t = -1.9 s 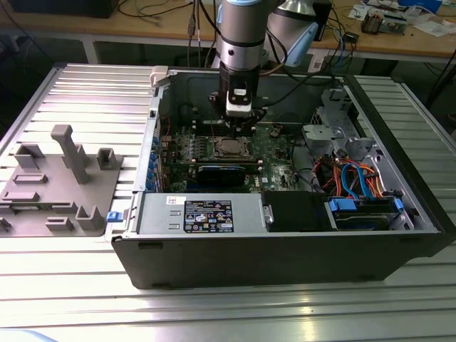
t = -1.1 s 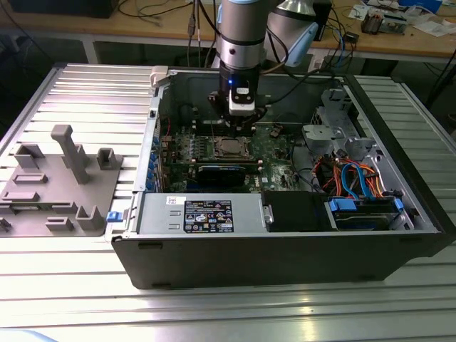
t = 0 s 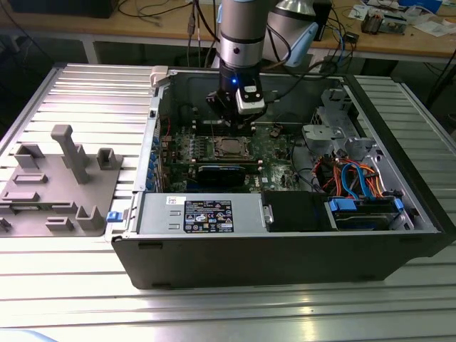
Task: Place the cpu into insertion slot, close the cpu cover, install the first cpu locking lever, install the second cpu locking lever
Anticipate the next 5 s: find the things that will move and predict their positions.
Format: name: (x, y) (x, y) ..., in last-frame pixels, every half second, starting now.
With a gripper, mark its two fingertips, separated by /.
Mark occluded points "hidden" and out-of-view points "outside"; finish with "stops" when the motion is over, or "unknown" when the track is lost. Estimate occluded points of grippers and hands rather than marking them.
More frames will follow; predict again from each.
gripper: (234, 134)/(234, 134) (234, 133)/(234, 133) (234, 133)/(233, 133) (229, 133)/(229, 133) (223, 133)/(223, 133) (218, 133)/(218, 133) (210, 133)/(209, 133) (206, 132)/(206, 132) stops

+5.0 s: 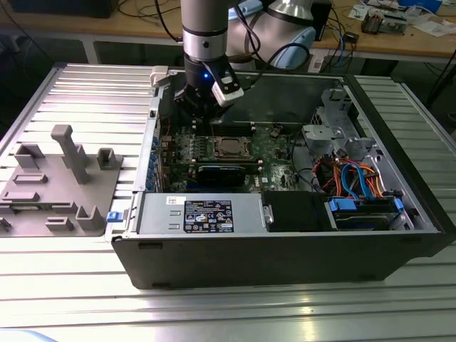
metal CPU locking lever: (212, 130) (212, 130) (212, 130) (212, 130) (212, 130) (213, 130) (215, 129) (221, 130) (227, 131) stops
gripper: (206, 129)/(206, 129) (206, 128)/(206, 128) (205, 125)/(205, 125) (205, 124)/(205, 124) (206, 123)/(206, 123) (209, 123)/(209, 123) (212, 123)/(212, 123) (216, 123)/(215, 123) stops

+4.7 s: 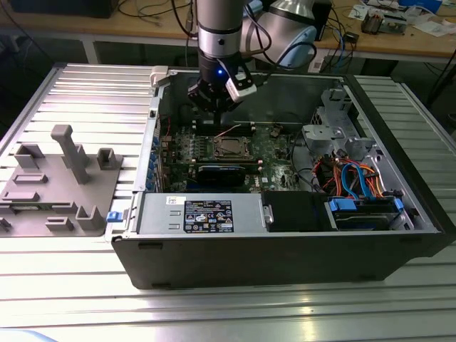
gripper: (217, 123)/(217, 123) (219, 124)/(219, 124) (221, 126)/(221, 126) (223, 126)/(222, 126) (224, 126)/(224, 126) (226, 126)/(226, 126) (229, 127)/(229, 127) (232, 127)/(232, 127) (235, 128)/(235, 128) stops

